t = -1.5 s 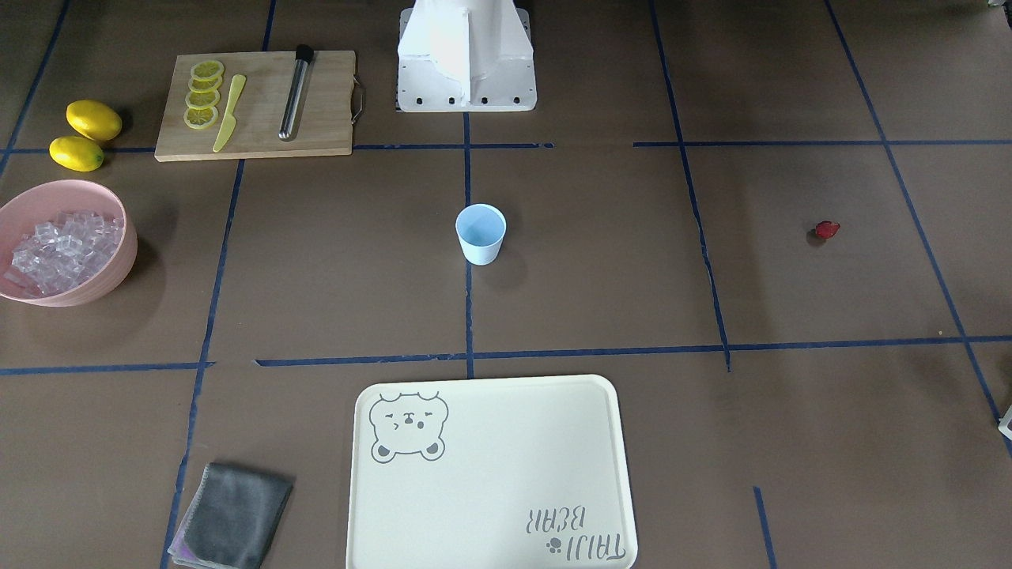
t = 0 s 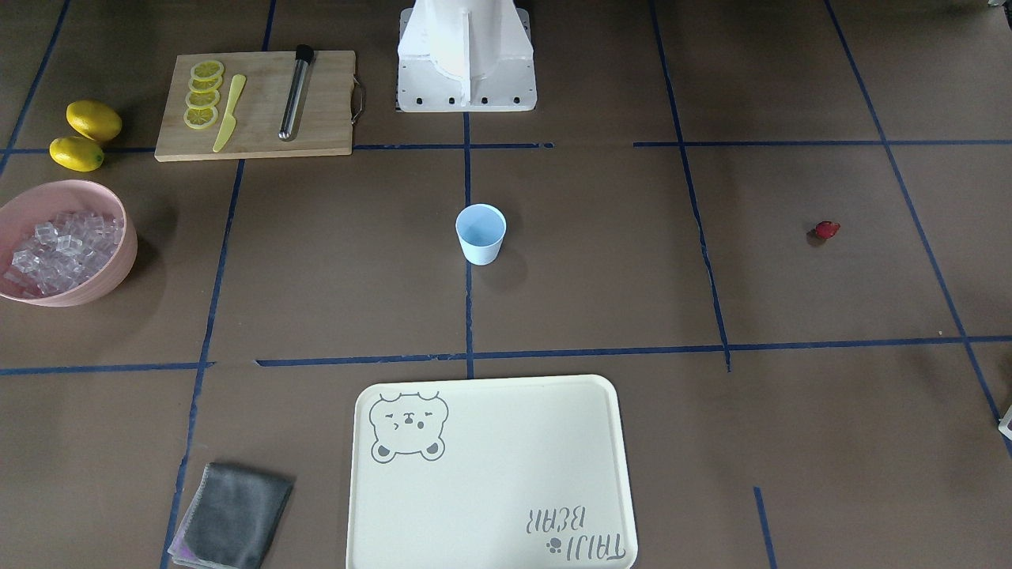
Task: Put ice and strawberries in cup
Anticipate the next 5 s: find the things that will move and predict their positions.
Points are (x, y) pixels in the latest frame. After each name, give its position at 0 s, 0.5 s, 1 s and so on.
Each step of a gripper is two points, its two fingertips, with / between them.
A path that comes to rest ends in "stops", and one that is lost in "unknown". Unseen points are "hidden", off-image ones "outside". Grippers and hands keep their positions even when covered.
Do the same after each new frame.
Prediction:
clear ice cube: (19, 264) (19, 264) (19, 264) (19, 264) (19, 264) (19, 264) (19, 264) (16, 259) (12, 245) (8, 231) (86, 214)
robot's right gripper: outside (30, 245)/outside (48, 248)/(1, 262) (49, 252)/(9, 263) (47, 253)/(9, 264) (40, 257)/(2, 267) (38, 258)/(5, 267) (34, 259)/(11, 266) (32, 257)/(16, 262) (13, 238)/outside (30, 213)/(11, 218)

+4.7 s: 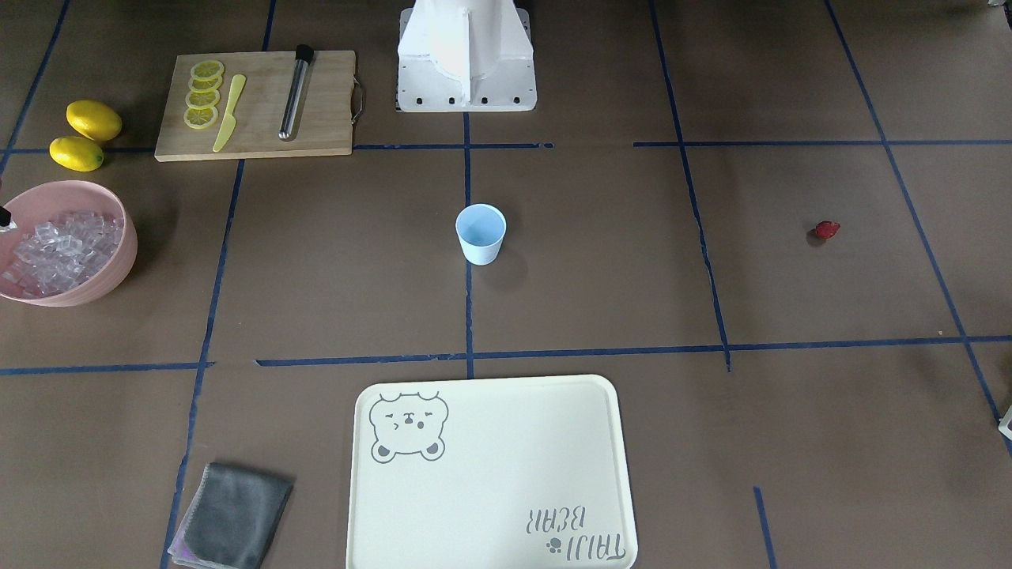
clear ice cube: (6, 226) (133, 207) (257, 190) (334, 197) (411, 205) (485, 212) (485, 216) (485, 218) hidden hidden hidden
robot's right gripper: (9, 225)/outside (73, 210)/(54, 215) (275, 187)/(257, 191) (413, 183)/(397, 185) (488, 198)/(473, 200) (495, 212)/(481, 213) (492, 216)/(478, 217) (497, 215)/(477, 217) (507, 212)/(468, 216) (512, 201)/(450, 209) (414, 162)/(343, 175)

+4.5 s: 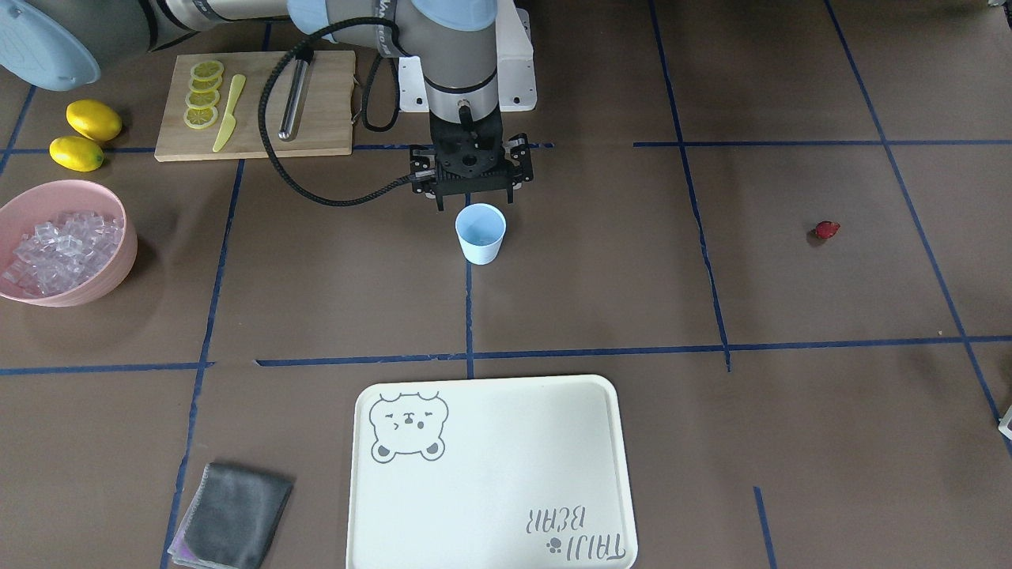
robot's right gripper: (508, 198)/(446, 206) (397, 161)/(325, 175) (250, 177)/(174, 198) (140, 177)/(67, 203) (68, 186)/outside (60, 215)/outside (59, 223)/outside (71, 219)/(5, 241) (77, 220)/(14, 240) (74, 224)/(24, 240) (64, 230)/(40, 238)

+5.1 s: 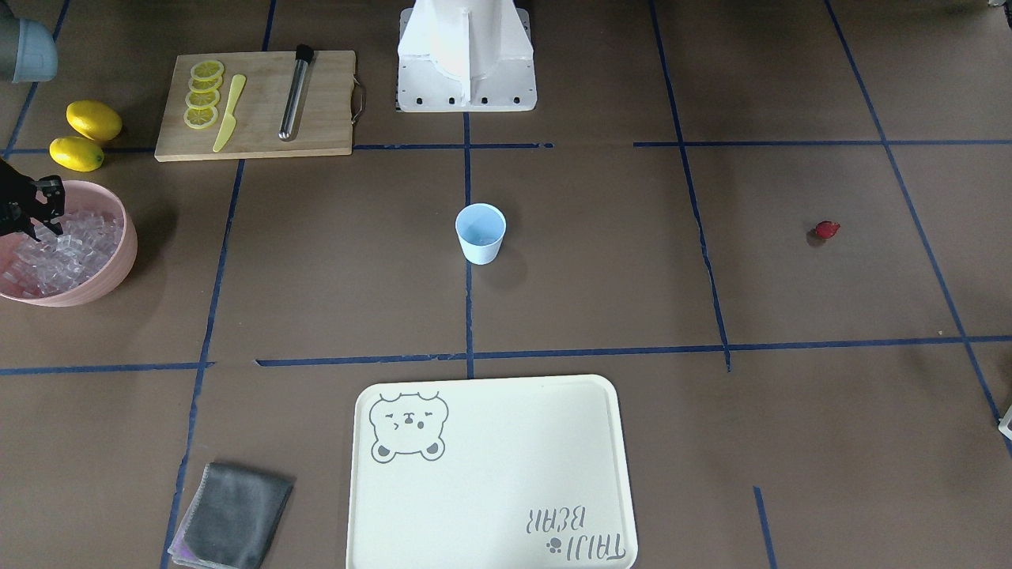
clear ice cube: (46, 234) (43, 224) (20, 197) (64, 190) (128, 188) (255, 199) (391, 212) (453, 218) (474, 221) (482, 221) (483, 222)
robot's right gripper: (61, 231)/(44, 237) (57, 223)/(42, 229) (37, 193)/(21, 199) (28, 178)/(11, 184) (124, 189)/(107, 195) (312, 185)/(296, 190) (422, 203)/(407, 206) (473, 214)/(459, 217) (482, 215)/(469, 218) (489, 213)/(476, 215) (497, 212)/(476, 215)

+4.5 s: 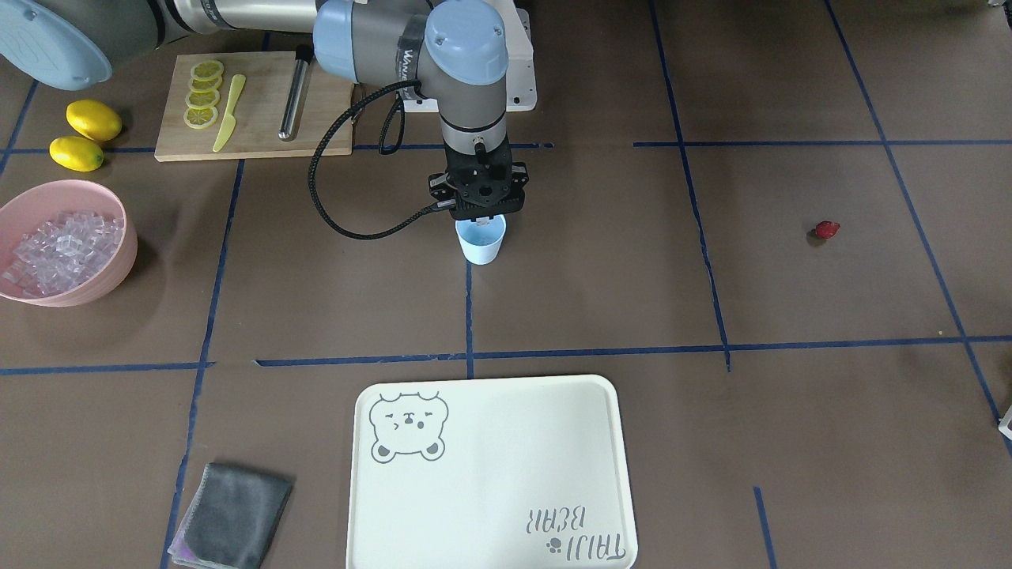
robot's right gripper: (490, 213)/(476, 215) (499, 211)/(474, 215) (501, 211)/(469, 216) (501, 210)/(469, 216) (507, 207)/(465, 214) (506, 198)/(446, 209) (402, 189)/(334, 204) (239, 200)/(163, 224) (115, 212)/(38, 235) (75, 214)/(1, 232) (70, 242)/(0, 258)

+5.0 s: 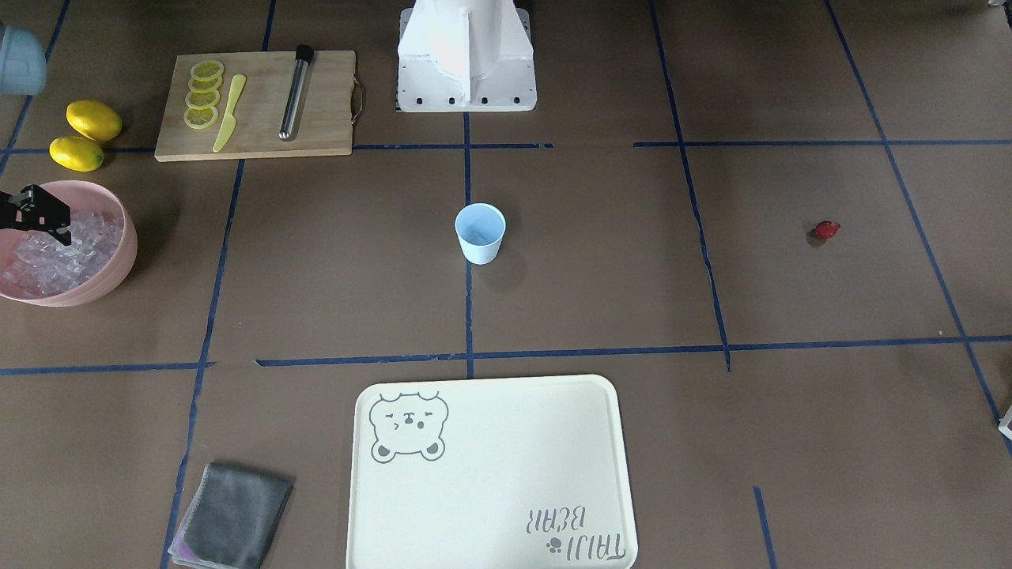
clear ice cube: (68, 243) (68, 243) (68, 243) (68, 243) (68, 243) (68, 243) (68, 243) (103, 232) (141, 220) (214, 215) (331, 218)
robot's right gripper: (69, 241)/outside (91, 239)/(25, 256) (101, 232)/(37, 249) (101, 232)/(44, 248) (96, 233)/(46, 247) (93, 234)/(50, 246) (82, 239)/(67, 244) (77, 221)/(62, 226) (95, 204)/(78, 209) (272, 202)/(257, 207) (428, 197)/(414, 200)

